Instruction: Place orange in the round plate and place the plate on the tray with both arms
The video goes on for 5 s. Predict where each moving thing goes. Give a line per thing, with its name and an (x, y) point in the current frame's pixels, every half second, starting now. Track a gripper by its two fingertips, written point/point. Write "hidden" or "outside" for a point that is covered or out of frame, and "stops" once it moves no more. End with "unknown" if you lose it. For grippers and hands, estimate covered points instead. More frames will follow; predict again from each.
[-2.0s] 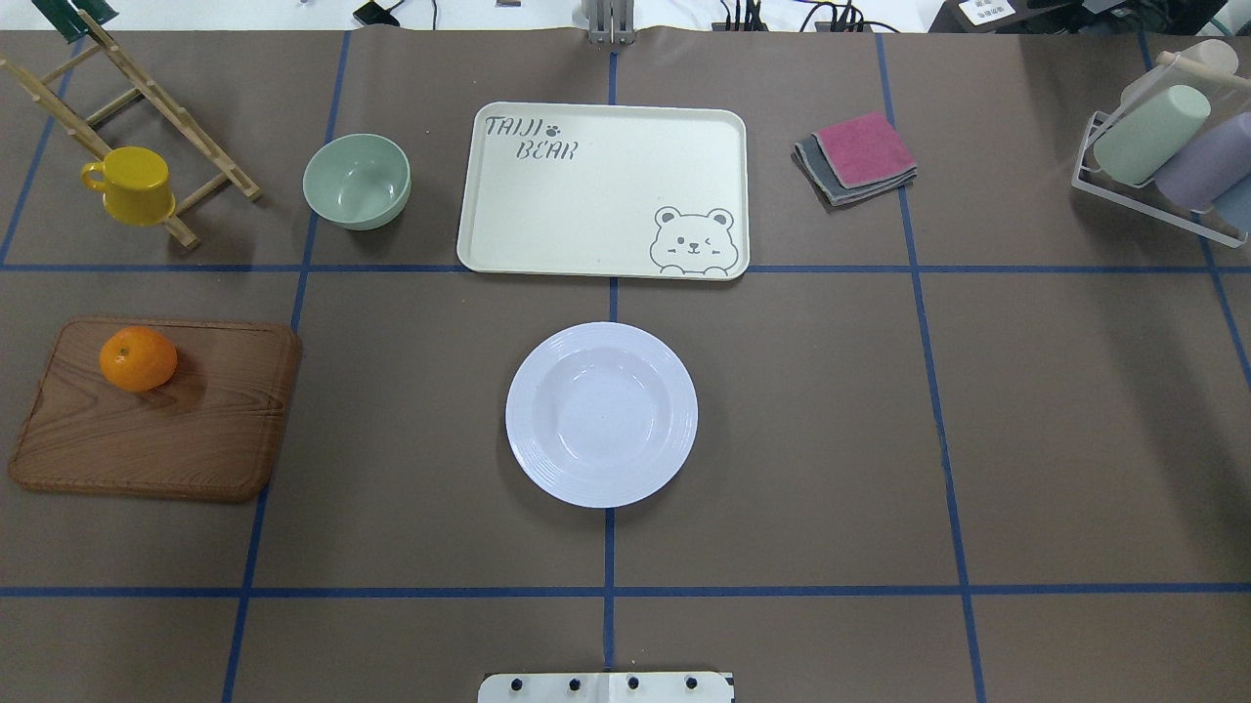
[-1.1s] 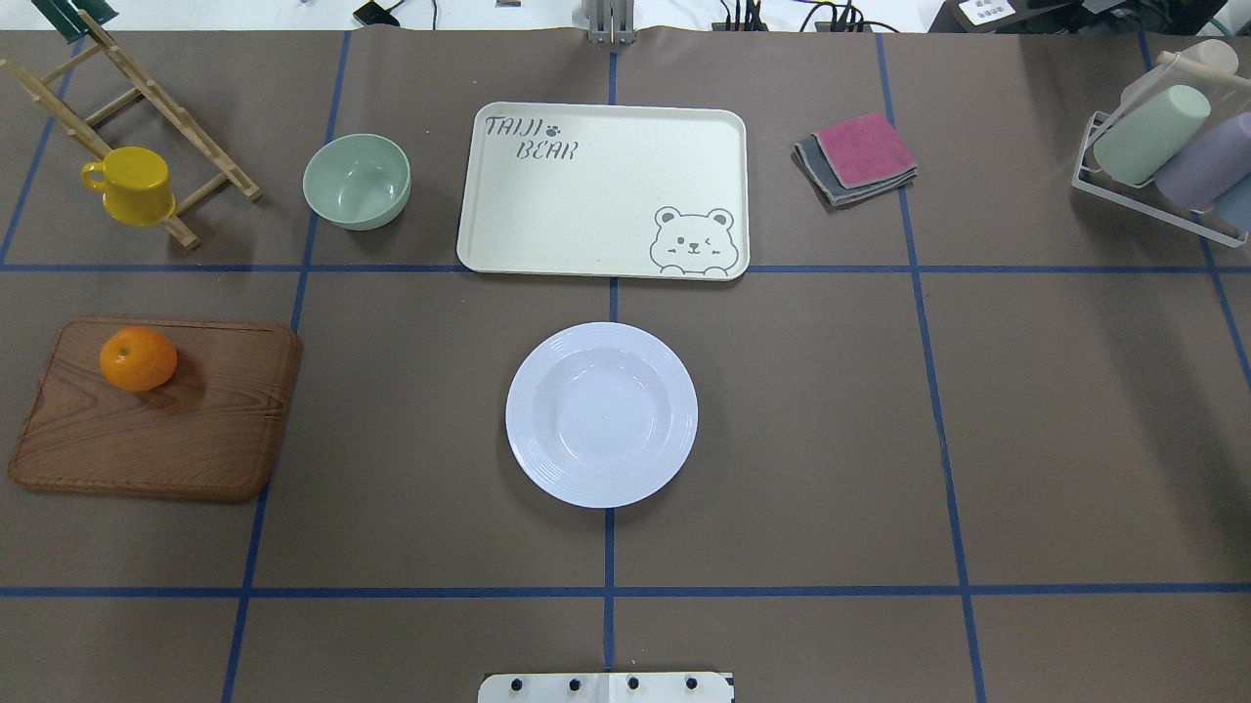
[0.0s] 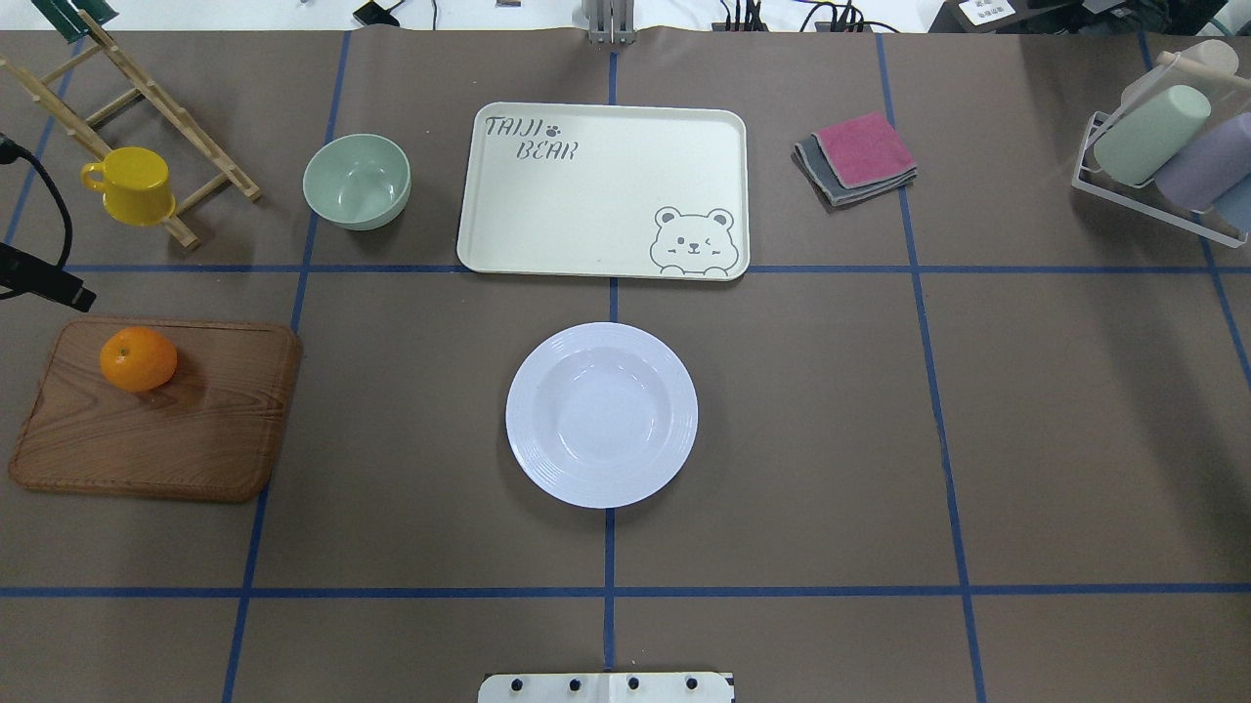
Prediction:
orange: (139, 359) (139, 359) (139, 359) (138, 359) (138, 356) (167, 336) (282, 305) (491, 329) (585, 370) (614, 385) (610, 389)
robot's left gripper: (16, 275)/(85, 301) (78, 308)/(143, 332) (94, 324)/(158, 348) (102, 337)/(164, 362) (106, 347)/(166, 372) (130, 337)/(179, 358) (249, 288)/(306, 297) (472, 327)/(534, 327) (569, 383)/(630, 382) (576, 389)/(647, 391) (540, 354)/(619, 359)

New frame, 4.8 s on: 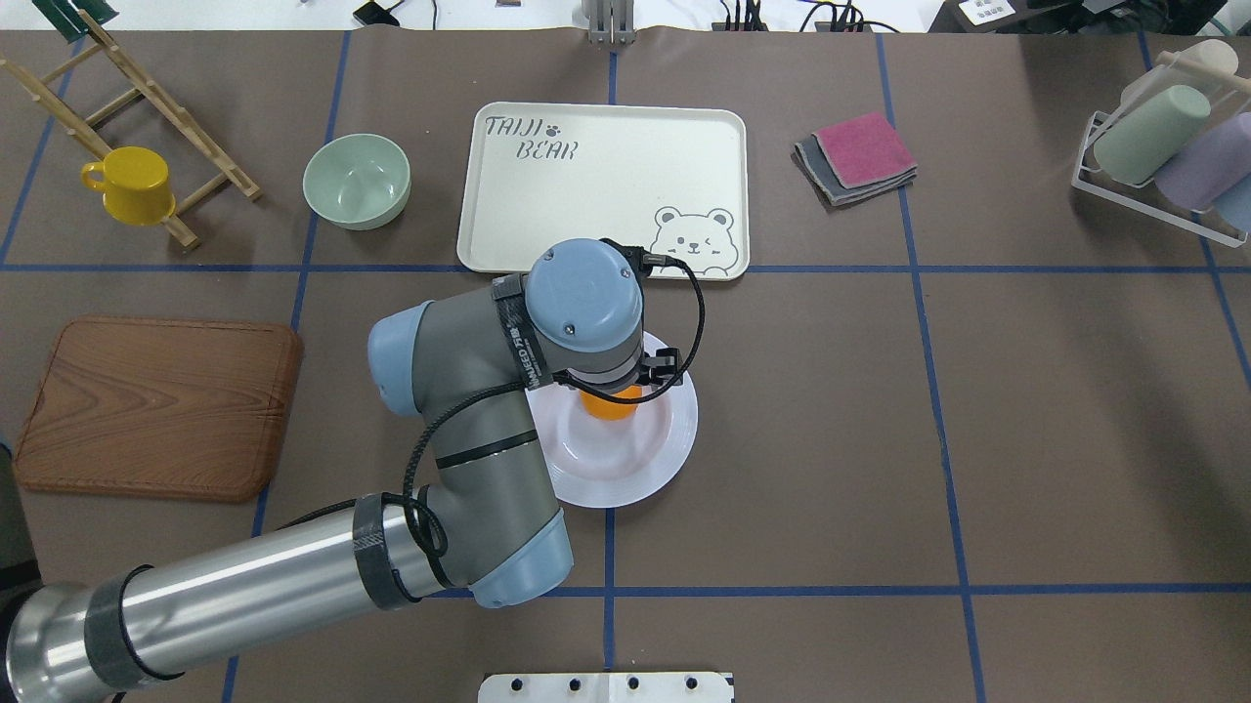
orange: (610, 389) (610, 389) (610, 389) (610, 389) (610, 389) (610, 389) (610, 389) (610, 389) (606, 382) (596, 364) (579, 335)
white round plate: (602, 414) (602, 414) (602, 414) (602, 414) (602, 414) (602, 414) (602, 414) (602, 414) (598, 407) (588, 389) (584, 359)
robot's left gripper: (575, 379)/(650, 382) (424, 303)/(505, 322) (115, 180)/(190, 227) outside outside outside outside stops
robot's right gripper: outside outside (1101, 196)/(1176, 207) (963, 190)/(1029, 228) (797, 249)/(863, 293) (713, 328)/(769, 378) (680, 415)/(726, 455) (661, 440)/(700, 471) (638, 433)/(670, 461) (645, 427)/(657, 438) (646, 378)/(649, 381)

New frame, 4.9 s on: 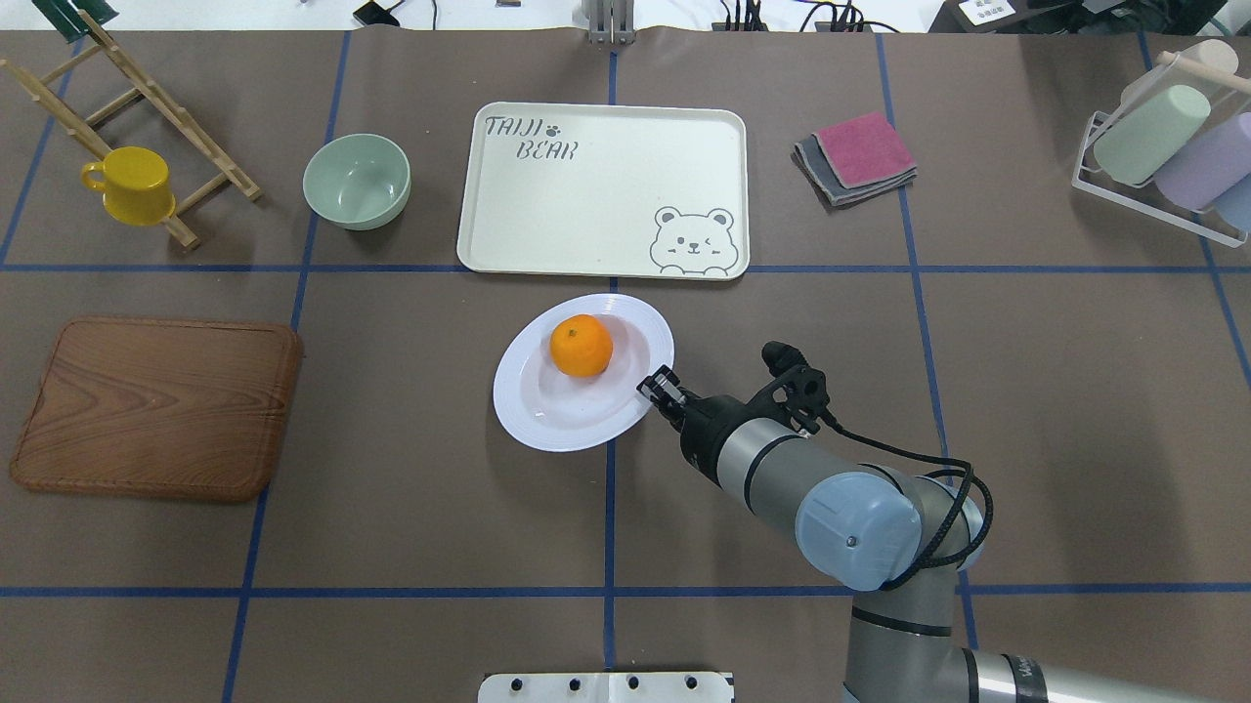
orange: (581, 346) (574, 285) (568, 225) (570, 162) (583, 154) (596, 164) stops
white round plate: (584, 371) (583, 307) (581, 244) (582, 178) (590, 173) (596, 184) stops
robot's right gripper: (645, 385)/(650, 391) (639, 350)/(641, 353) (646, 277)/(648, 280) (629, 195)/(630, 198) (638, 190)/(641, 199) (624, 211)/(672, 253) (710, 209)/(784, 229) (893, 172)/(970, 171) (1119, 192)/(1192, 166) outside outside

